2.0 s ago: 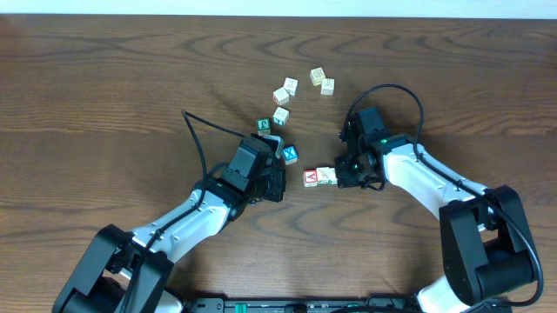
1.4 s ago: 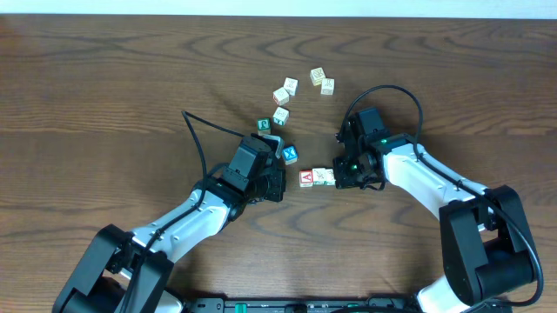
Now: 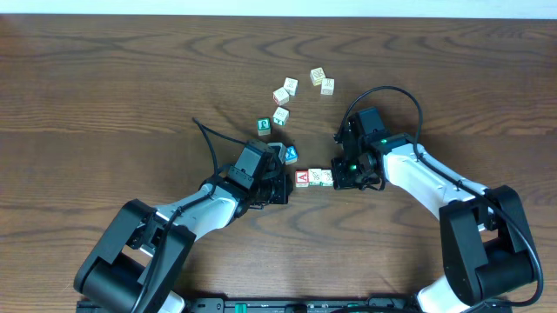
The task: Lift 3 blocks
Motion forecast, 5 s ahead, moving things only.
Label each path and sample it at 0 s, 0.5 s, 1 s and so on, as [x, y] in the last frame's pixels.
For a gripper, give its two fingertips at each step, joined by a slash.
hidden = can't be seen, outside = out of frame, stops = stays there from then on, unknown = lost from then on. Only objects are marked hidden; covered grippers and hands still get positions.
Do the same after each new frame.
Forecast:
robot's left gripper: [291, 186]/[292, 186] [292, 183]/[293, 183] [294, 176]/[295, 176] [293, 178]/[294, 178] [291, 175]/[293, 175] [293, 176]/[294, 176] [293, 177]/[294, 177] [291, 180]/[291, 180] [287, 178]/[288, 178] [286, 177]/[287, 177] [283, 176]/[284, 176]

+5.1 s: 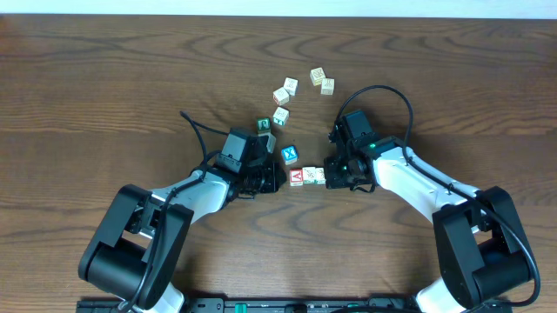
robot's left gripper: [285, 178]/[286, 178] [292, 184]/[293, 184] [277, 176]/[278, 176] [274, 175]/[275, 175] [274, 176]/[275, 175] [273, 178]/[274, 178] [275, 179]/[275, 178] [276, 173]/[277, 173] [284, 177]/[285, 176] stops

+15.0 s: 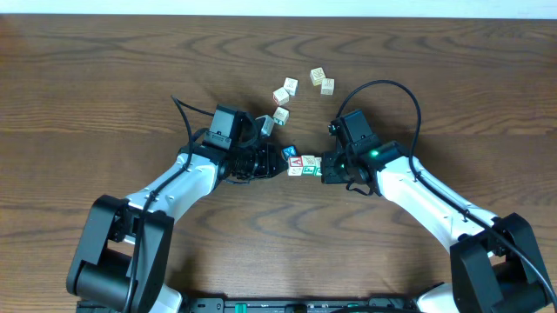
robot's right gripper: [327, 169]/[327, 169] [326, 168]/[326, 168] [325, 166]/[325, 166] [325, 166]/[325, 166] [325, 164]/[325, 164] [326, 162]/[326, 162] [326, 161]/[326, 161] stops

